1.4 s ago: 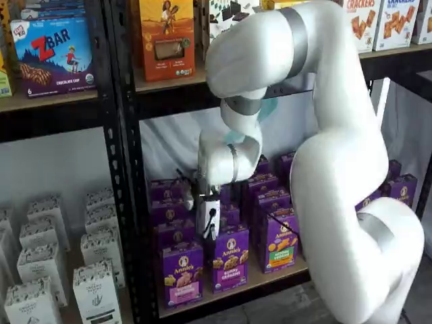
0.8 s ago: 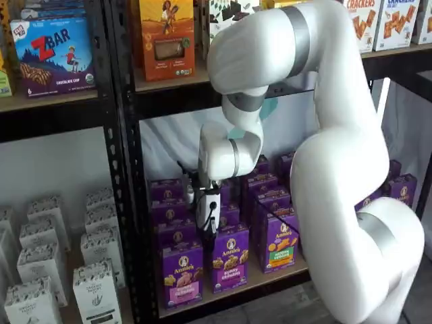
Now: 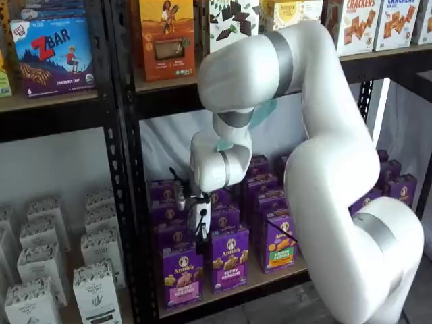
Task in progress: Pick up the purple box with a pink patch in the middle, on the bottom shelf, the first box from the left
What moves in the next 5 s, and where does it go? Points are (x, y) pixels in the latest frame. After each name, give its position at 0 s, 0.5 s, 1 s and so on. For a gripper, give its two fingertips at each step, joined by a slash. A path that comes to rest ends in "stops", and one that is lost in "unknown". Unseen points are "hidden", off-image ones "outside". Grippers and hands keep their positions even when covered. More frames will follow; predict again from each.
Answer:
white gripper with black fingers: (202, 255)/(198, 242) (198, 261)/(194, 248) (196, 268)/(192, 254) (196, 270)/(192, 256) (196, 271)/(192, 258) (196, 271)/(192, 259) (195, 272)/(191, 262) (194, 273)/(191, 266) (194, 272)/(191, 266) (196, 271)/(193, 265) (200, 269)/(198, 263)

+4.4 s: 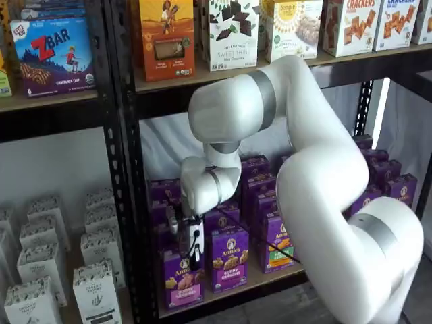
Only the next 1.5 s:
purple box with pink patch: (184, 278) (188, 277) (192, 277) (196, 276)
white gripper with black fingers: (195, 271)/(192, 265) (200, 269)/(197, 263) (204, 267)/(201, 261) (209, 265)/(206, 259)

